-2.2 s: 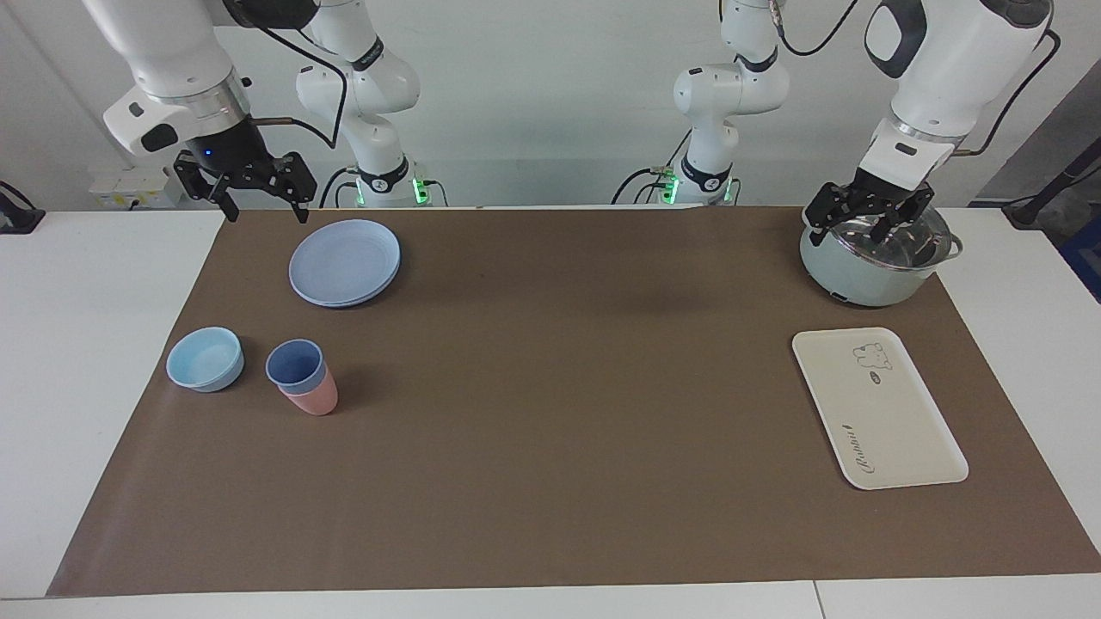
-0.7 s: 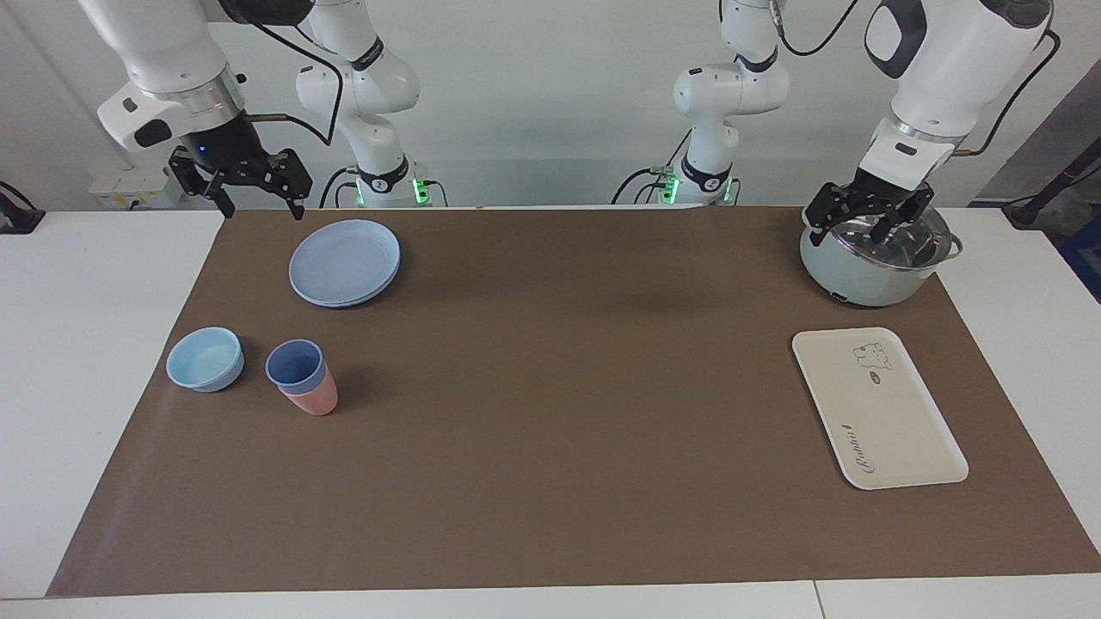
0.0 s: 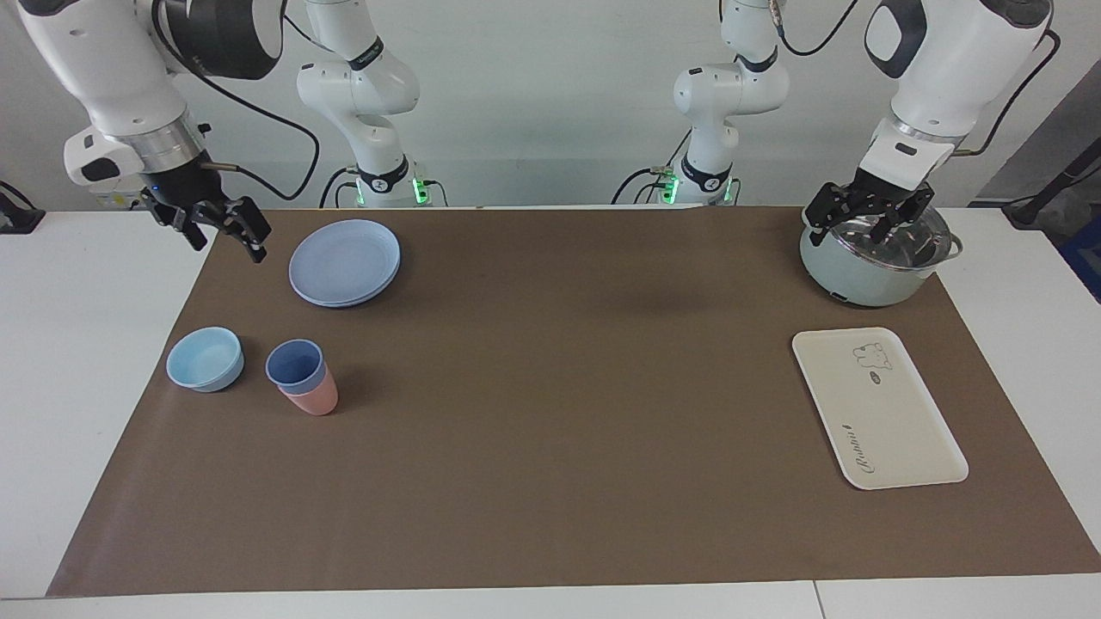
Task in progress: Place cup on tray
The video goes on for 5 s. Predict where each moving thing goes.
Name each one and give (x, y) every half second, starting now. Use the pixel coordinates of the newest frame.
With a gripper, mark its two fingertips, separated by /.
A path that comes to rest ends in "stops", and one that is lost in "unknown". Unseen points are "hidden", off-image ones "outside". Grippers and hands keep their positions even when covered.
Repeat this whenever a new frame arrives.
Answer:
robot's right gripper: (203, 247)/(258, 258) (187, 305)/(223, 329) (204, 321)/(212, 354) (213, 336)/(200, 374) (219, 356)/(199, 396) (238, 362)/(220, 402) (253, 366)/(235, 407) (269, 375)/(260, 417) (291, 359)/(290, 401) (296, 364)/(293, 406) (309, 379)/(302, 422)

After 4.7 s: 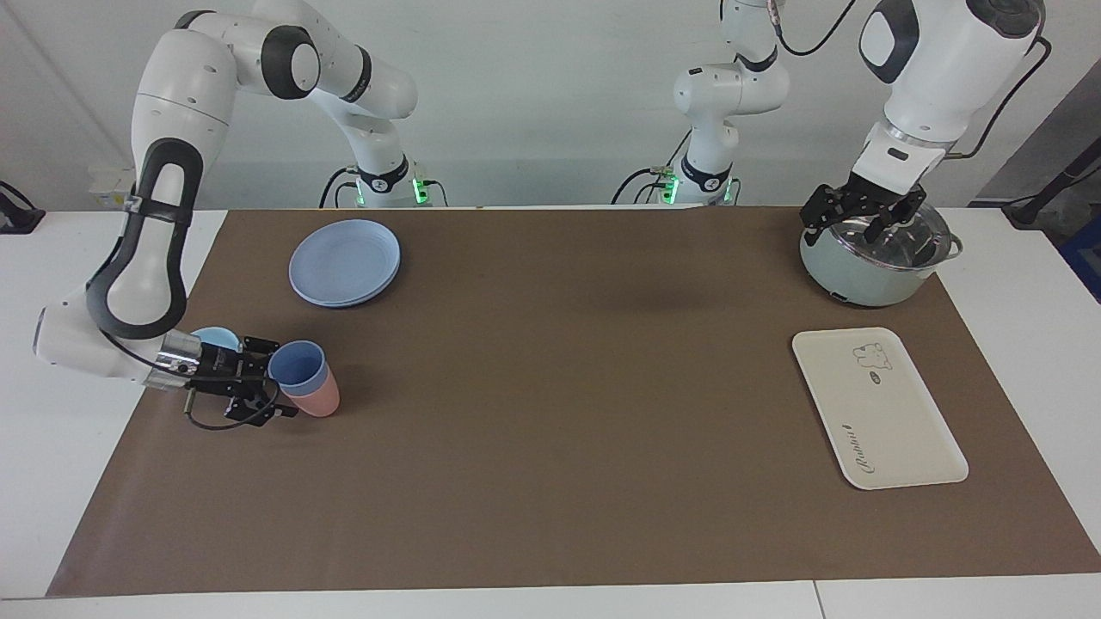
blue cup: (305, 377) (305, 376) (323, 373) (355, 345) (423, 302) (493, 260) (523, 240) (539, 233) (556, 228) (573, 213) (627, 218)
pink cup: (310, 387) (310, 387) (324, 383) (353, 357) (418, 315) (483, 273) (513, 255) (527, 249) (539, 248) (537, 248) (515, 254)
robot's left gripper: (813, 240)/(868, 237) (811, 240)/(867, 237) (810, 240)/(865, 237) (806, 238)/(861, 235) (746, 244)/(792, 245) (615, 230)/(653, 234) (559, 206)/(594, 213) (560, 212)/(587, 221) (556, 226)/(564, 228) (573, 222)/(575, 222) (648, 203)/(649, 203)
robot's right gripper: (300, 369)/(296, 411) (313, 381)/(307, 424) (332, 378)/(328, 420) (356, 358)/(358, 391) (417, 319)/(424, 353) (480, 278)/(495, 307) (510, 258)/(523, 289) (522, 253)/(534, 285) stops

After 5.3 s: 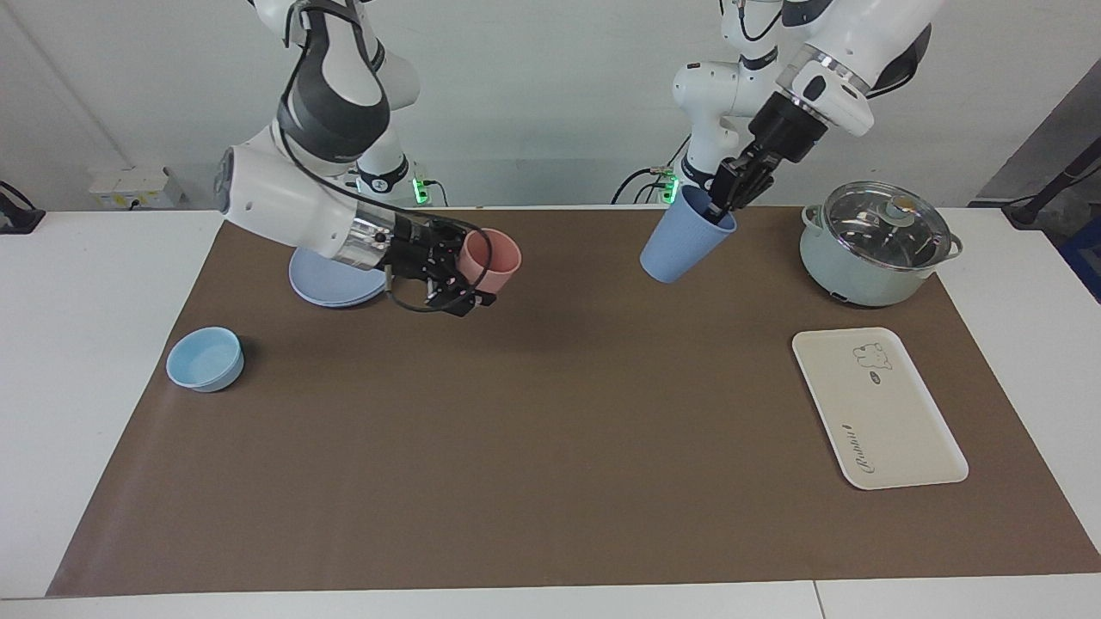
blue cup: (686, 236) (813, 301) (854, 358) (868, 371) stops
pink cup: (489, 261) (408, 306) (358, 359) (342, 395) (338, 399) (332, 401) stops
robot's left gripper: (704, 227)/(705, 227) (832, 293)/(833, 293) (880, 357)/(882, 357) (886, 364)/(888, 363) (882, 366)/(903, 364) (853, 327)/(904, 328) (776, 271)/(830, 277) (783, 232)/(841, 236) (791, 227)/(848, 230) stops
robot's right gripper: (489, 264)/(495, 300) (423, 303)/(421, 340) (377, 357)/(368, 393) (364, 390)/(355, 425) (362, 395)/(353, 430) (352, 392)/(341, 430) (321, 393)/(310, 430) (273, 377)/(273, 407) (239, 334)/(264, 354) (295, 279)/(350, 285) (272, 247)/(331, 254)

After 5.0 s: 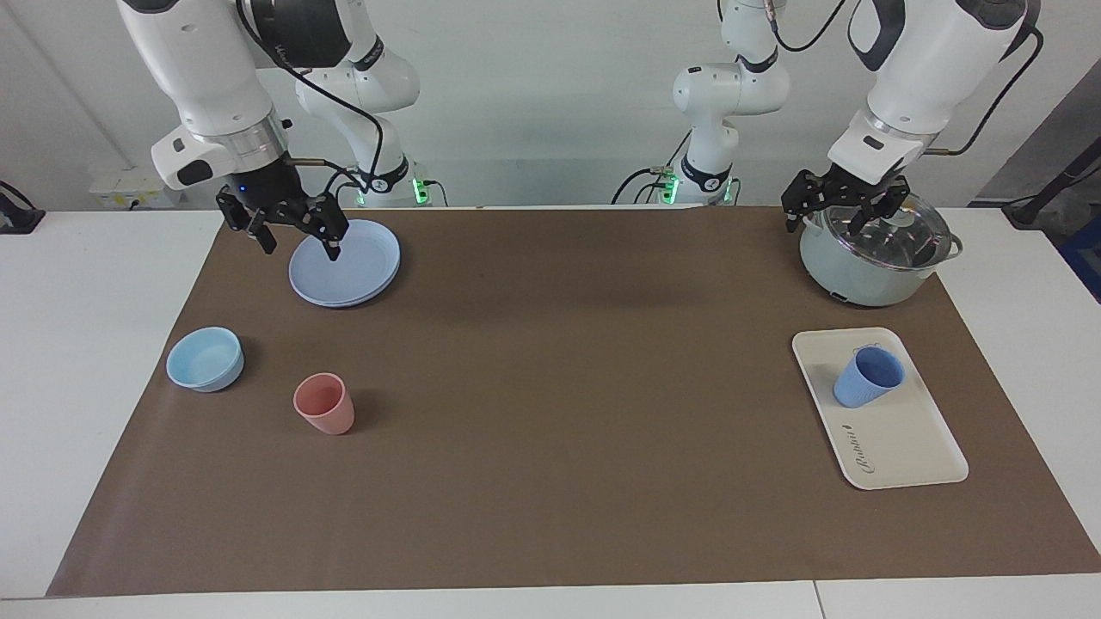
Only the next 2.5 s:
robot's right gripper: (274, 249)/(333, 255) (253, 232)/(314, 237) (253, 224)/(314, 229) (252, 223)/(312, 229) (246, 221)/(307, 227) (243, 219)/(303, 227)

